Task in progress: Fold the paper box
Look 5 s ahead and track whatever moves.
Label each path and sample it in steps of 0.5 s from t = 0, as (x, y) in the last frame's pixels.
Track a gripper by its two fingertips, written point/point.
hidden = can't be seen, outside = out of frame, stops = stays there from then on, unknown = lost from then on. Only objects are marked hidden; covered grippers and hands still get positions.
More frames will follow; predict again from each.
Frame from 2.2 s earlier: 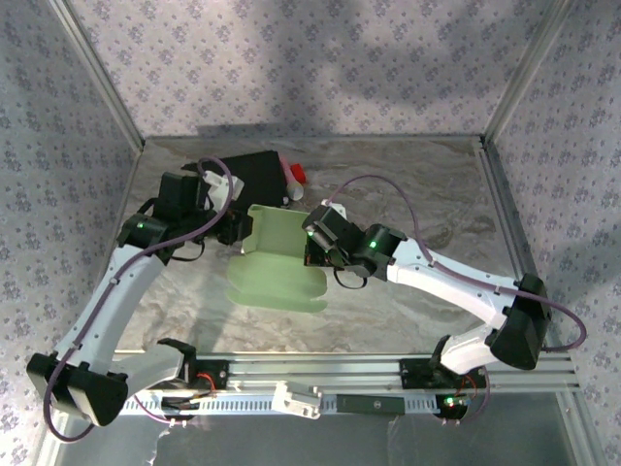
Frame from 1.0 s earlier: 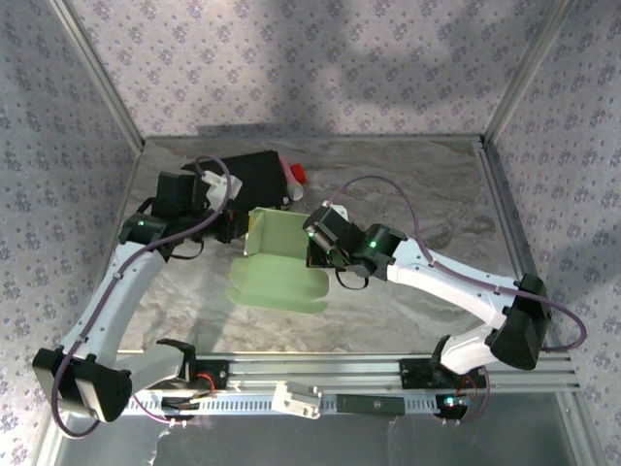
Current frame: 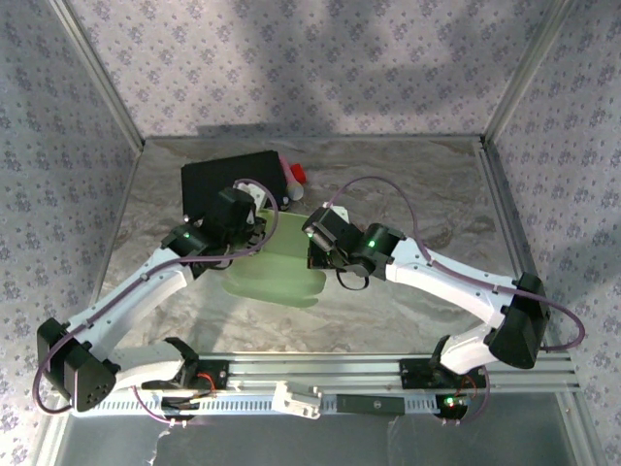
robot's left gripper: (254, 220)/(259, 222) (252, 223)/(256, 224) (252, 223)/(256, 224) (254, 222)/(255, 223) (253, 222)/(255, 222) (254, 222)/(255, 222) (251, 221)/(253, 221) (242, 220)/(261, 224) (244, 221)/(266, 226) (239, 237)/(253, 242) (247, 241)/(248, 242)

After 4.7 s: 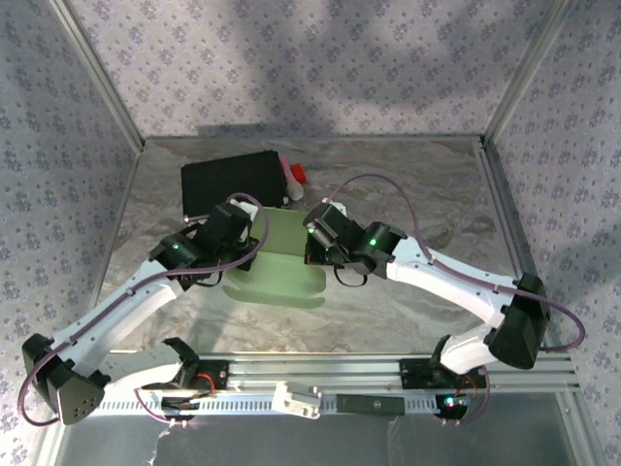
light green paper box: (277, 258) (275, 262) (275, 264) (282, 259) (303, 249) (324, 238) (329, 241) (329, 247) (328, 255) (309, 260) (302, 274)
robot's left gripper: (241, 241)/(252, 244) (247, 239)/(248, 240) (245, 236)/(253, 239) (239, 237)/(261, 243) (222, 229)/(244, 231) (243, 236)/(267, 231) (286, 235)/(314, 229) (306, 232)/(313, 231) (307, 231)/(307, 231) (305, 227)/(305, 227) (296, 245)/(296, 245)
robot's right gripper: (313, 248)/(314, 248) (311, 249)/(312, 249) (313, 249)/(314, 249) (314, 248)/(314, 249) (321, 246)/(322, 246) (348, 260)/(349, 261) (348, 268)/(349, 269) (348, 272)/(349, 273) (344, 264)/(350, 284) (364, 226)/(375, 249) (348, 247)/(365, 244)

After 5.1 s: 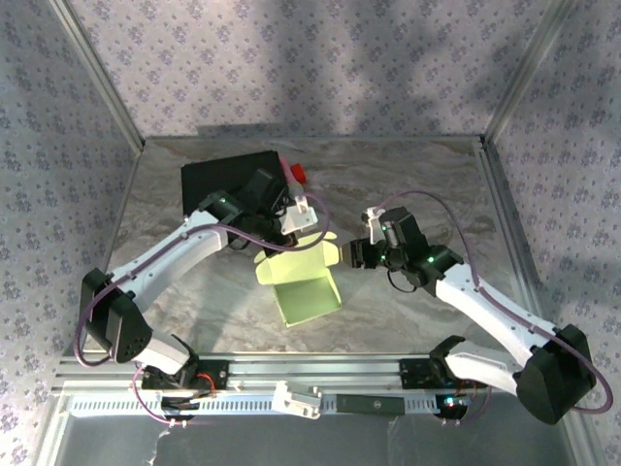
light green paper box: (301, 277) (308, 274) (309, 273) (308, 273) (308, 270) (311, 267) (312, 266) (311, 266) (312, 260) (312, 249) (312, 239)
robot's left gripper: (295, 241)/(295, 241) (305, 238)/(305, 238) (309, 237)/(309, 237) (307, 236)/(308, 236) (307, 234)/(307, 236) (266, 217)/(278, 235) (268, 233)/(277, 244) (273, 243)/(279, 250) (279, 249)/(281, 251) (283, 241)/(284, 242) (285, 221)/(286, 221)
robot's right gripper: (344, 250)/(361, 246) (340, 252)/(356, 247) (339, 249)/(353, 242) (338, 246)/(346, 241) (339, 246)/(340, 246) (343, 242)/(343, 242) (342, 242)/(343, 242) (342, 242)/(343, 242) (342, 242)/(343, 242) (344, 241)/(344, 241) (341, 223)/(341, 223)

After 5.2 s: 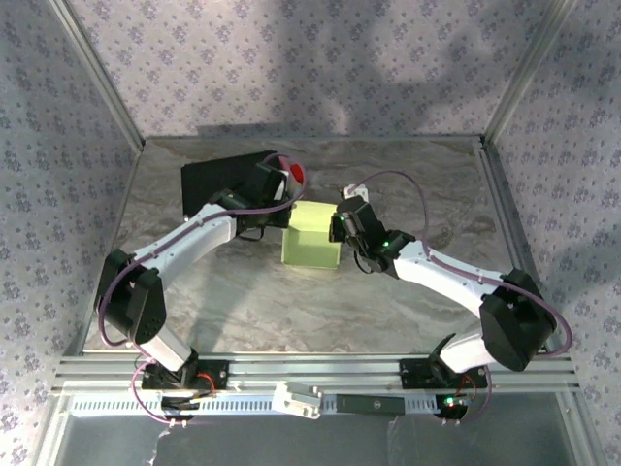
light green paper box: (312, 235) (313, 233) (313, 240) (314, 247) (312, 249) (309, 249) (313, 258) (318, 263) (320, 262) (322, 261) (325, 260)
robot's left gripper: (283, 213)/(284, 213) (286, 216)/(286, 216) (285, 227)/(286, 227) (287, 233)/(287, 233) (285, 238)/(286, 238) (280, 241)/(280, 241) (286, 248)/(286, 248) (291, 253)/(292, 253) (294, 256)/(294, 256) (295, 259)/(295, 259) (292, 261)/(299, 262)
robot's right gripper: (338, 217)/(339, 217) (338, 218)/(339, 218) (337, 224)/(338, 224) (339, 230)/(339, 230) (338, 236)/(338, 236) (332, 239)/(333, 239) (331, 259)/(344, 258) (337, 271)/(354, 272) (342, 266)/(353, 274) (334, 251)/(339, 263) (330, 253)/(330, 254)

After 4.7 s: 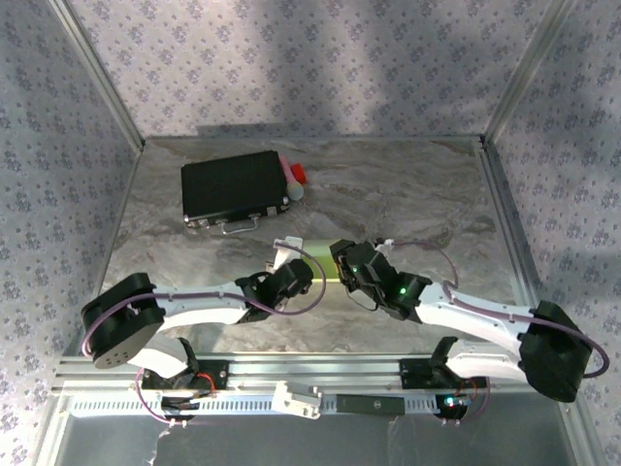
light green paper box: (323, 261) (326, 259) (329, 256) (331, 257) (334, 260) (336, 263) (337, 264) (338, 265) (336, 265) (330, 265) (325, 265)
robot's left gripper: (295, 260)/(296, 260) (290, 262)/(306, 266) (284, 273)/(303, 277) (282, 272)/(300, 273) (286, 275)/(304, 276) (287, 269)/(304, 269) (297, 259)/(312, 258) (304, 262)/(314, 260) (303, 260)/(310, 258) (300, 258)/(304, 257) (297, 256)/(299, 255)
robot's right gripper: (332, 248)/(336, 258) (331, 254)/(331, 255) (337, 261)/(338, 261) (344, 273)/(344, 273) (346, 280)/(346, 280) (350, 274)/(358, 288) (383, 242)/(398, 257) (368, 246)/(384, 256) (355, 246)/(368, 255) (350, 258)/(364, 267) (342, 259)/(354, 269)

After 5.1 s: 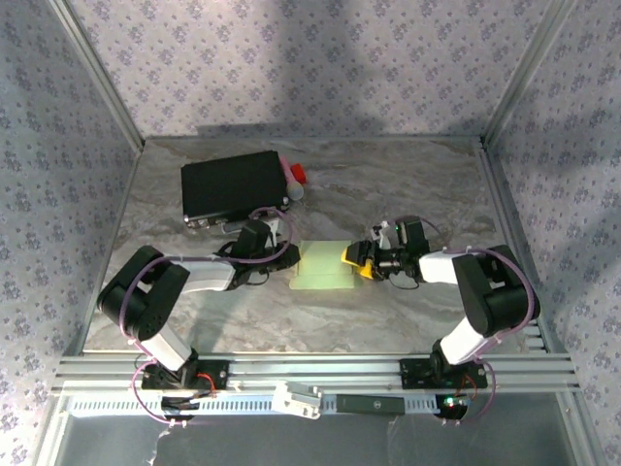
light green paper box: (324, 265) (320, 263) (316, 261) (311, 258) (311, 257) (319, 257) (327, 256) (334, 257) (336, 262) (334, 266) (319, 275)
robot's left gripper: (296, 255)/(299, 255) (289, 250)/(291, 249) (287, 250)/(289, 249) (286, 249)/(287, 248) (284, 249)/(286, 248) (268, 260)/(279, 257) (282, 262)/(298, 281) (295, 264)/(306, 297) (310, 258)/(319, 283) (311, 264)/(317, 280) (302, 271)/(308, 288)
robot's right gripper: (341, 258)/(353, 268) (334, 256)/(344, 267) (330, 259)/(341, 270) (340, 253)/(350, 264) (323, 257)/(333, 267) (325, 249)/(330, 258) (340, 236)/(346, 250) (345, 253)/(352, 267) (346, 256)/(352, 271) (344, 253)/(354, 275) (369, 228)/(381, 242)

